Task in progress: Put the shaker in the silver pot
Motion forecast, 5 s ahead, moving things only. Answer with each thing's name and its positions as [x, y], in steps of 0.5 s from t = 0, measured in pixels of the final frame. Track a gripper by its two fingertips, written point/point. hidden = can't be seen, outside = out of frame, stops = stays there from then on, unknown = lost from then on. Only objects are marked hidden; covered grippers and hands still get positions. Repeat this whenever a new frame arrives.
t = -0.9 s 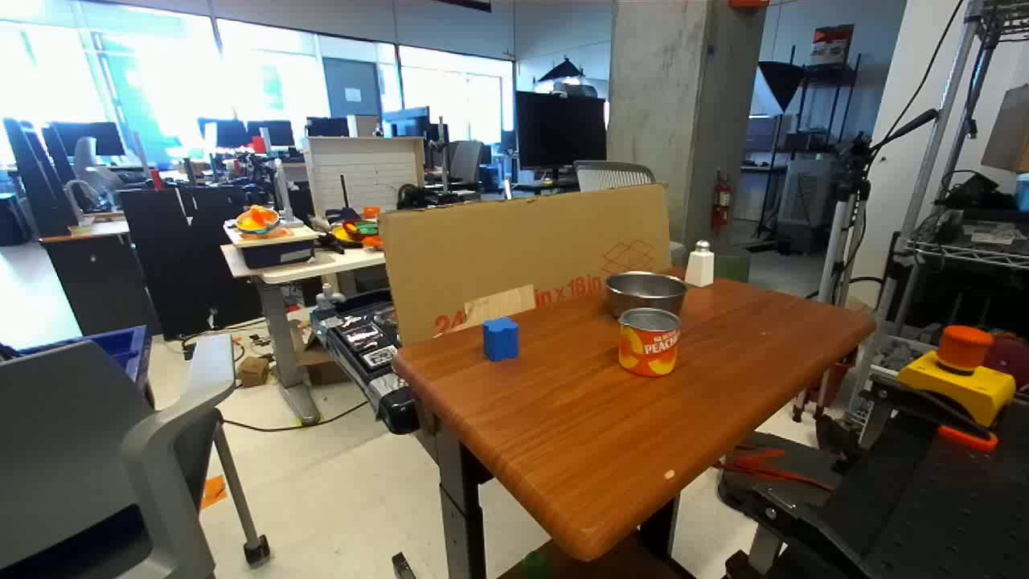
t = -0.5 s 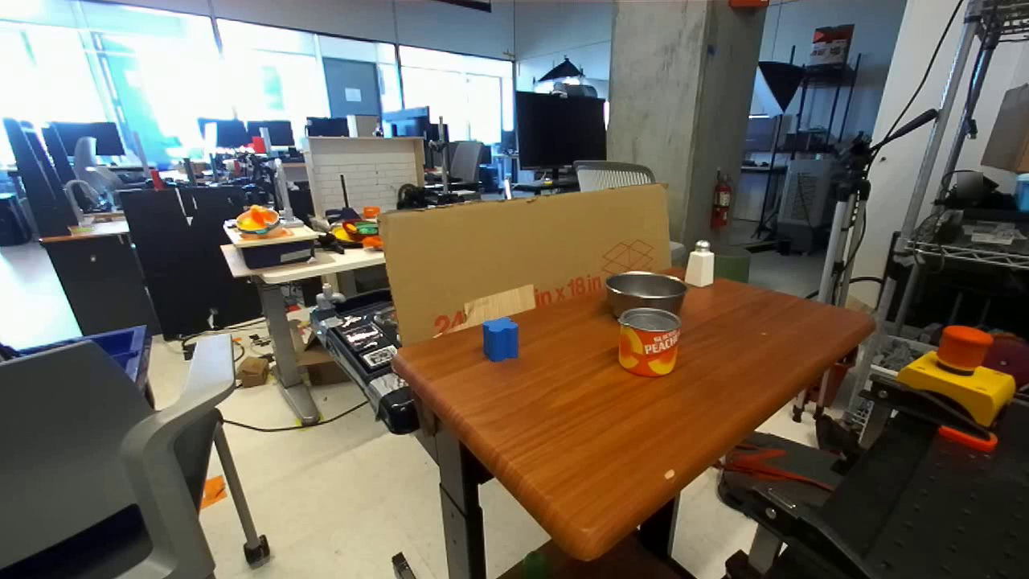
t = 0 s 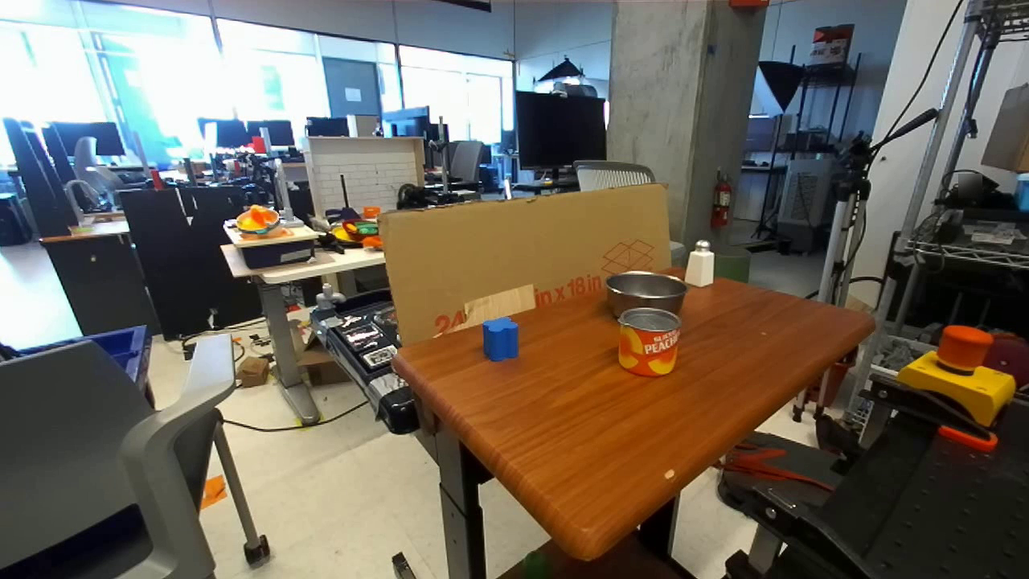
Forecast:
white shaker with silver cap: [699, 265] [699, 265] [699, 265] [699, 265] [699, 265] [696, 257] [692, 246] [685, 233] [650, 216] [650, 243] [660, 266]
gripper: outside [897, 64]/[846, 50] [769, 161]/[719, 163] [730, 200]/[686, 208] [739, 219]/[699, 233] [727, 239]/[689, 253] [715, 257]/[697, 265] [700, 223]/[686, 227] [659, 206]/[645, 209] [666, 231]/[651, 235] [676, 252]/[661, 257]

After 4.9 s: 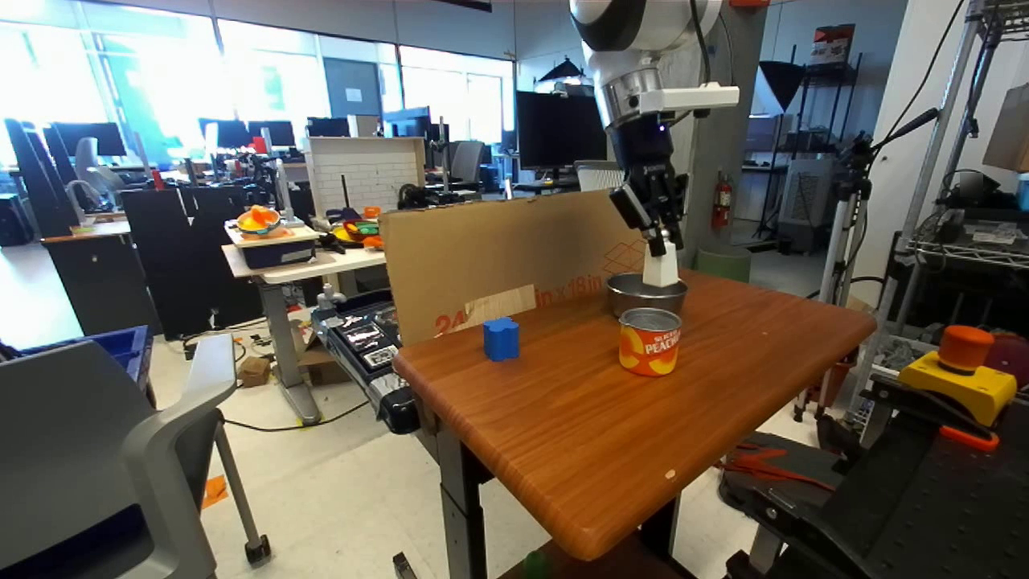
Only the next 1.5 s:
white shaker with silver cap: [661, 264] [655, 279] [659, 288] [655, 288]
gripper: [676, 250]/[661, 255] [668, 263]/[654, 269] [676, 274]/[650, 286] [685, 223]/[644, 237]

